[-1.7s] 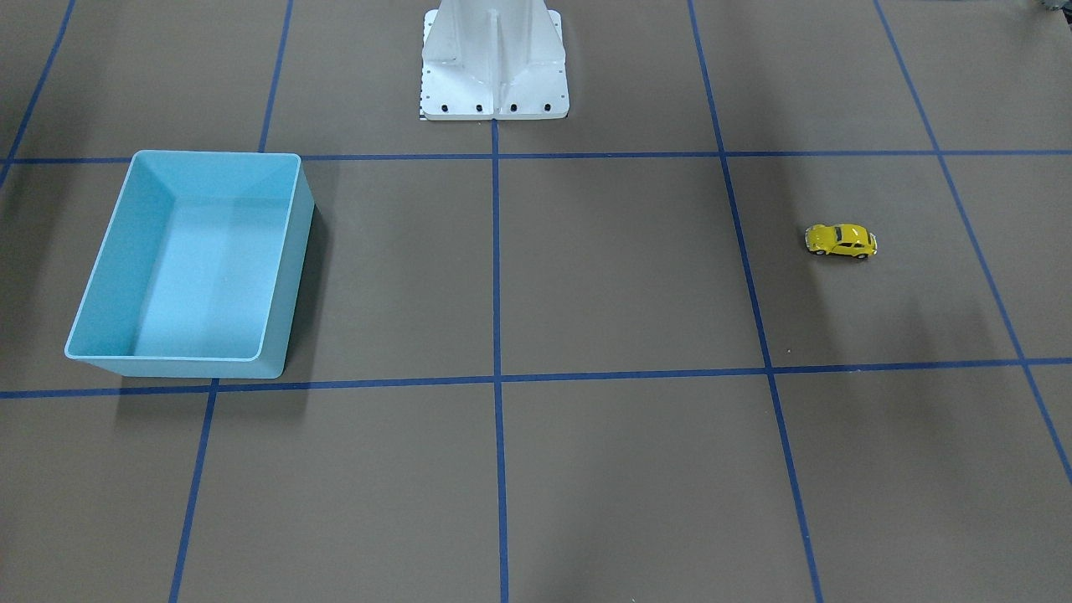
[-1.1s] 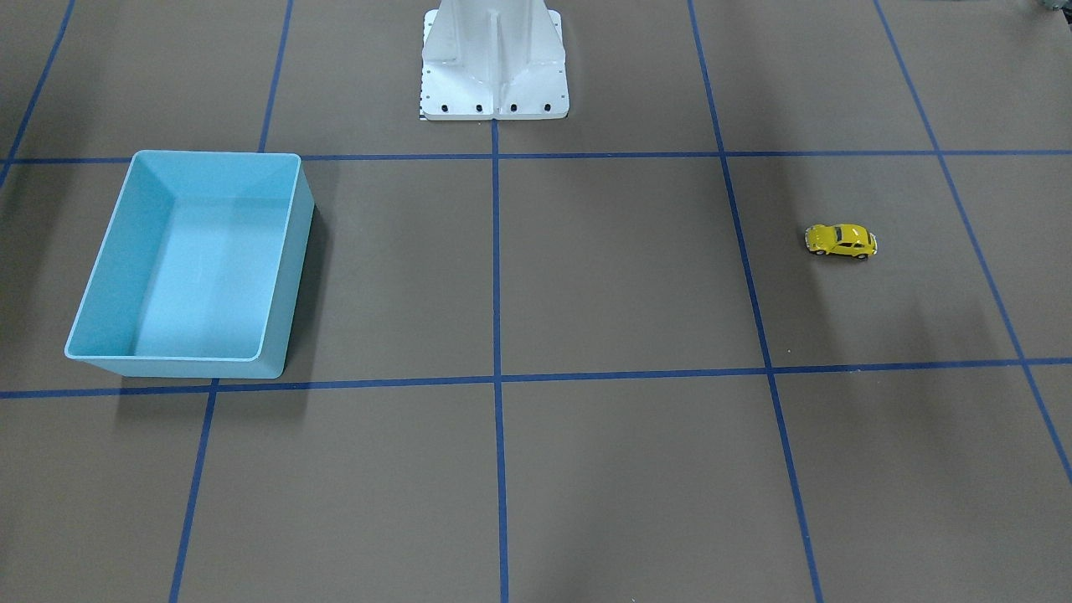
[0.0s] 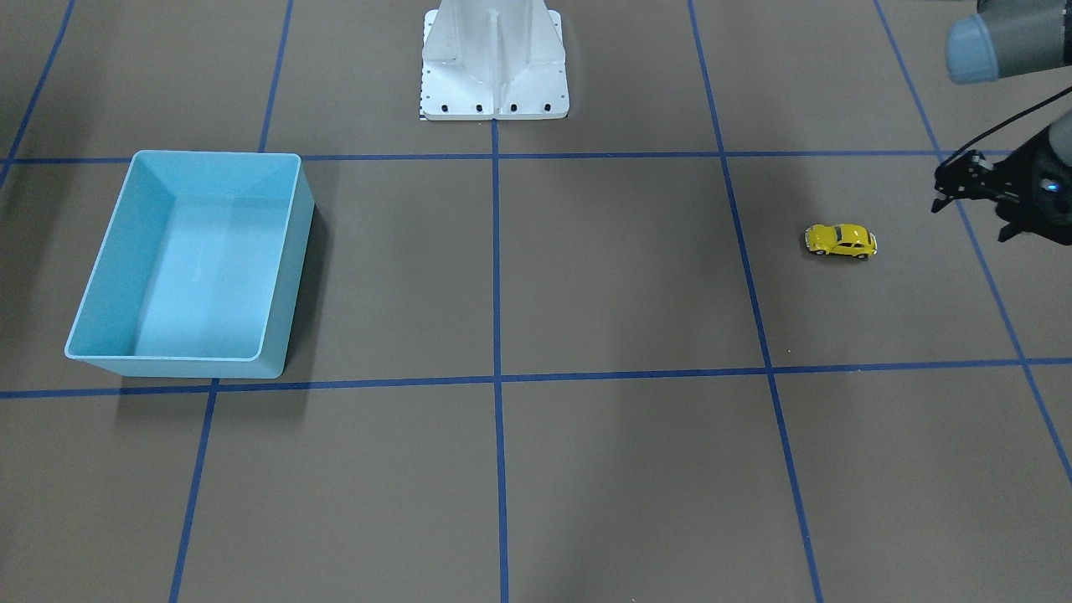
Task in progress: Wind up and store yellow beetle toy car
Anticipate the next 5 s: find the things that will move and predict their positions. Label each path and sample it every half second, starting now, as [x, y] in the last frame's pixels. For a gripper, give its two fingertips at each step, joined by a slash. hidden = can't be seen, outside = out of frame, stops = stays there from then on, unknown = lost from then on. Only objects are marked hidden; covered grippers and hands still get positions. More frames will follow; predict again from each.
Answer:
robot's left gripper: [997, 237]/[934, 209] [873, 240]/[835, 193] [840, 252]/[827, 203] [834, 245]/[826, 198] [831, 236]/[824, 189] [818, 233]/[810, 188] [824, 240]/[817, 196] [822, 246]/[815, 206] stops

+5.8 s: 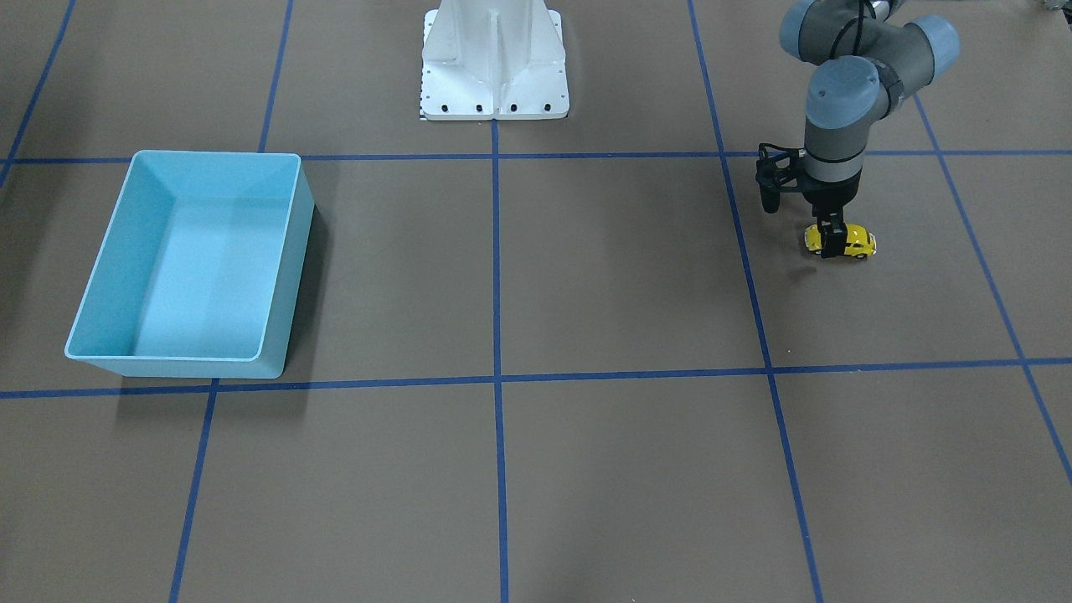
yellow beetle toy car: [841, 241] [839, 238] [814, 242] [786, 247] [753, 255] [722, 267] stops
robot's left gripper: [826, 256]/[818, 216] [825, 255]/[817, 220] [810, 245]/[805, 221] [793, 250]/[787, 226] [730, 276]/[722, 251] [705, 285]/[698, 259] stops

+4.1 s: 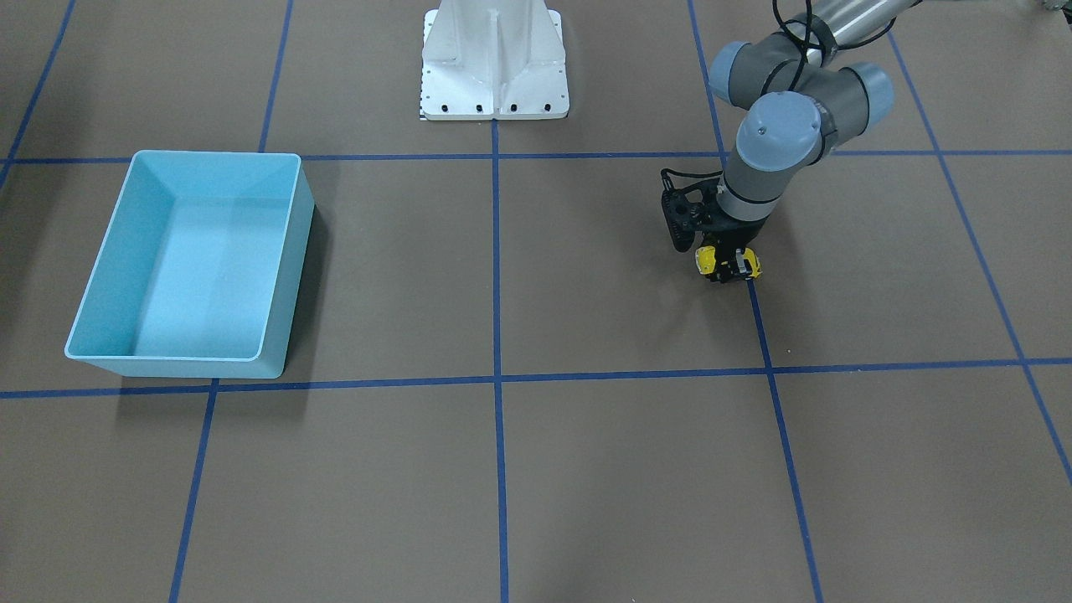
yellow beetle toy car: [729, 263] [728, 265] [727, 267] [729, 268] [736, 267] [747, 264] [745, 265] [738, 269] [731, 274] [726, 279] [721, 284]
robot's left gripper: [714, 279]/[705, 253] [705, 280]/[698, 254] [707, 281]/[701, 255] [711, 284]/[706, 257] [717, 283]/[712, 257] [729, 279]/[723, 253] [737, 278]/[732, 252] [731, 282]/[725, 256] [707, 293]/[700, 266] [701, 300]/[694, 274] [702, 301]/[696, 274]

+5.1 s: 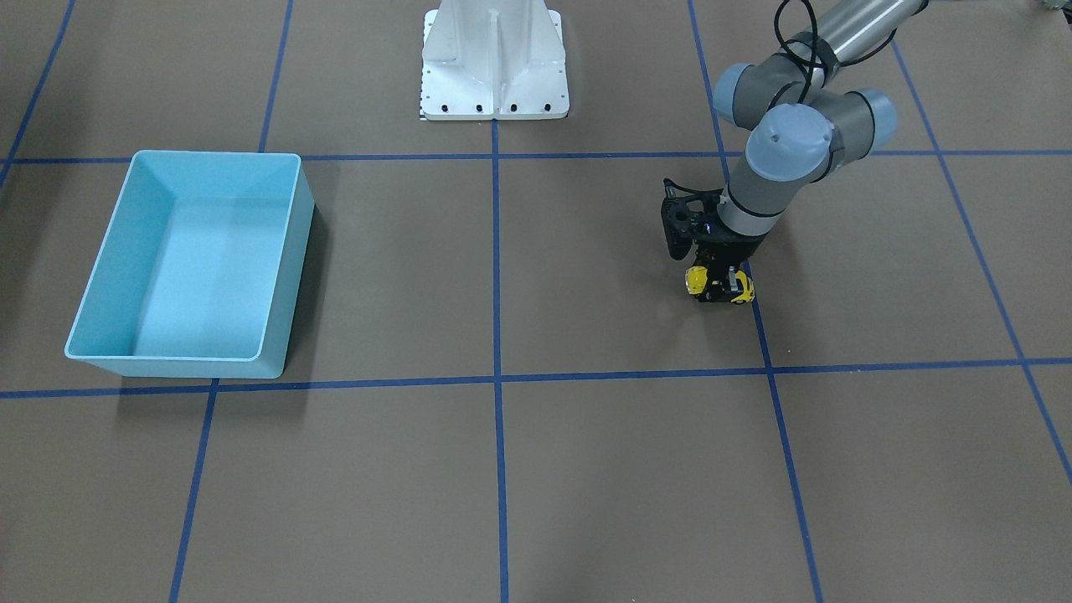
yellow beetle toy car: [720, 285] [728, 282] [735, 279] [743, 277] [753, 274] [743, 276] [727, 279] [716, 281] [721, 277] [726, 274] [732, 272]
robot's left gripper: [702, 301]/[696, 274] [708, 300]/[701, 273] [716, 297]/[710, 271] [726, 291]/[721, 265] [735, 289]/[729, 263] [729, 292]/[722, 267] [708, 299]/[698, 273] [698, 299]/[690, 273] [701, 295]/[694, 269] [707, 291]/[701, 265] [712, 289]/[707, 263]

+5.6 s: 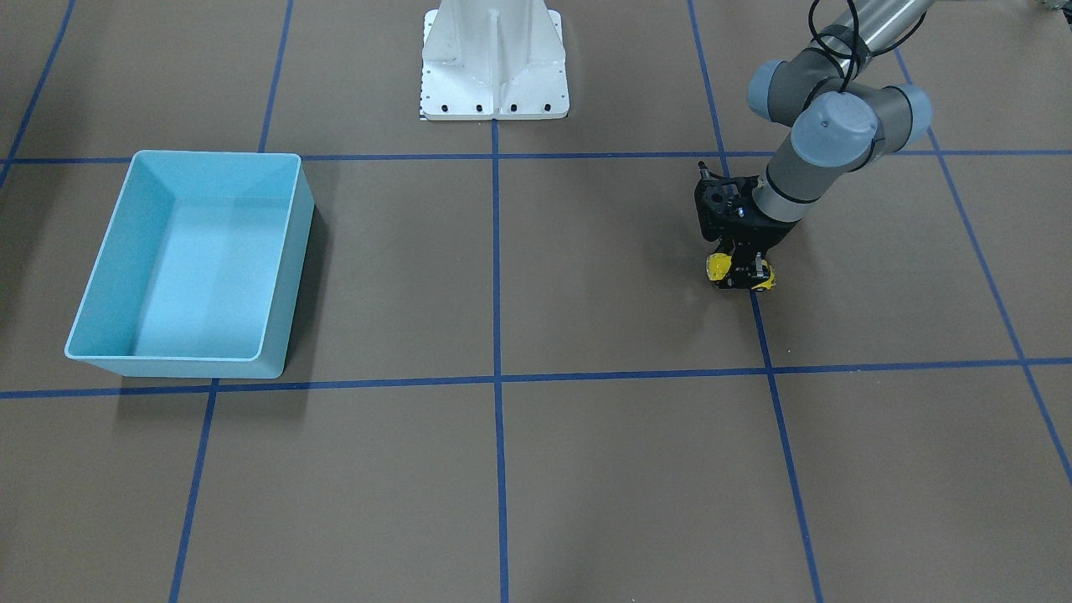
yellow beetle toy car: [740, 271] [754, 267] [767, 263] [761, 259] [733, 254] [705, 249] [659, 240] [582, 222] [505, 205] [494, 203] [494, 203]
robot's left gripper: [722, 287]/[717, 261] [731, 284]/[726, 259] [743, 280]/[738, 255] [761, 277]/[756, 250] [794, 295]/[781, 252] [813, 303]/[796, 255] [812, 301]/[796, 253] [815, 300]/[798, 252] [859, 307]/[834, 258] [959, 303]/[914, 256] [1049, 276]/[986, 243]

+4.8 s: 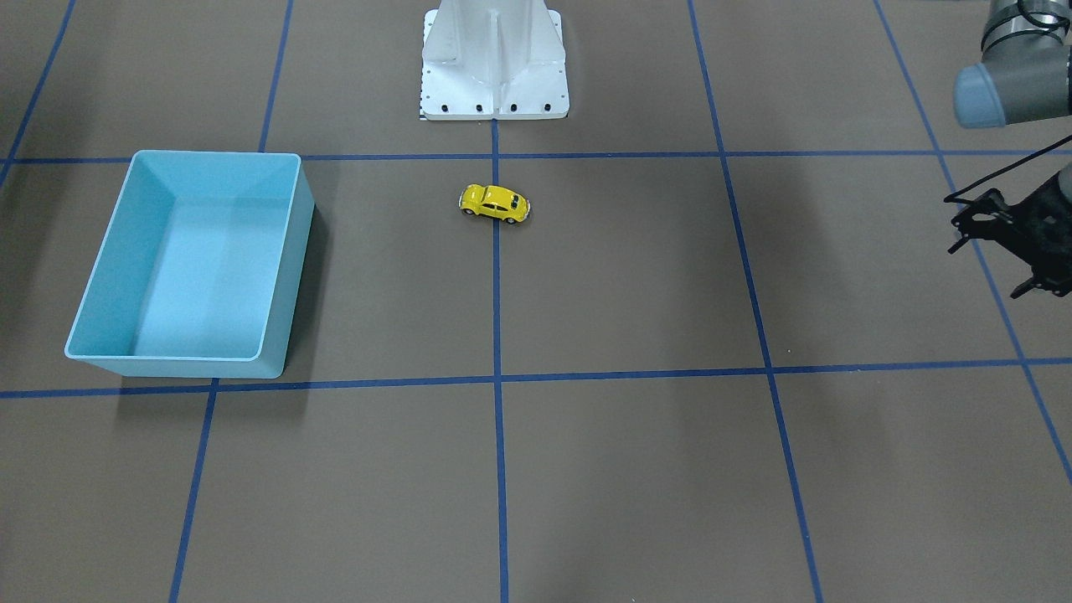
robot's left gripper: [1013, 293]/[955, 252] outside/[1029, 228] outside outside outside outside stops
robot's right gripper: outside outside [45, 194]/outside [282, 134]/[223, 181] [415, 126]/[385, 172] [468, 154]/[446, 195] [488, 173]/[466, 214] [505, 183]/[484, 223] [509, 174]/[487, 213] [507, 179]/[488, 212] [509, 186]/[497, 207]

